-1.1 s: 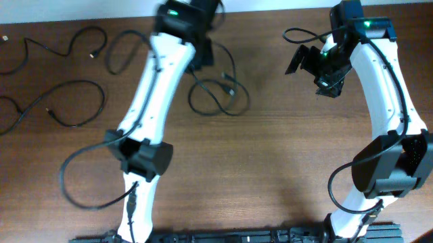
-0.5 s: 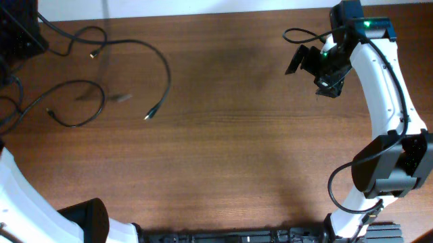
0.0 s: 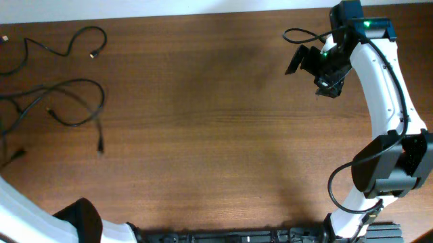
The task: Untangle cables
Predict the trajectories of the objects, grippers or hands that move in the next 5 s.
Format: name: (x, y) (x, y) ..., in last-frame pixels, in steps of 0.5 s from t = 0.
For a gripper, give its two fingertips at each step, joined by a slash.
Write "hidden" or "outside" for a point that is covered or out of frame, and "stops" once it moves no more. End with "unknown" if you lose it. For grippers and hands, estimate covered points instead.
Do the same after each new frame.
black coiled cable: (49, 116) (44, 154) (41, 162) (42, 163) (40, 165) stops
robot's left gripper: outside outside outside (45, 147)/(57, 117) (53, 152)/(57, 143) (56, 152)/(56, 152) (66, 152)/(66, 152) (71, 87)/(93, 70) (148, 70)/(188, 80) (118, 84)/(166, 95) (117, 125)/(162, 136)
robot's right gripper: (287, 73)/(315, 91) (287, 73)/(315, 91) (287, 73)/(315, 91) (287, 73)/(315, 91) (287, 73)/(315, 91) (287, 73)/(315, 91) (287, 73)/(315, 91) (287, 73)/(315, 91) (284, 72)/(311, 90) (334, 136)/(381, 138) (361, 177)/(409, 180)

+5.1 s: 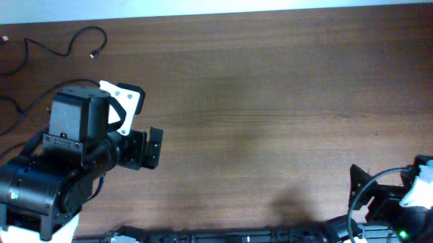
robot's left gripper: (117, 126)/(162, 136) (117, 126)/(162, 137) (117, 126)/(162, 137) (117, 126)/(162, 137) (116, 130)/(161, 141) (116, 160)/(156, 163) (125, 137)/(162, 144) (126, 137)/(162, 141) (114, 142)/(150, 141) stops
robot's right gripper: (353, 168)/(401, 172) (311, 139)/(351, 131) (310, 132)/(345, 131) stops

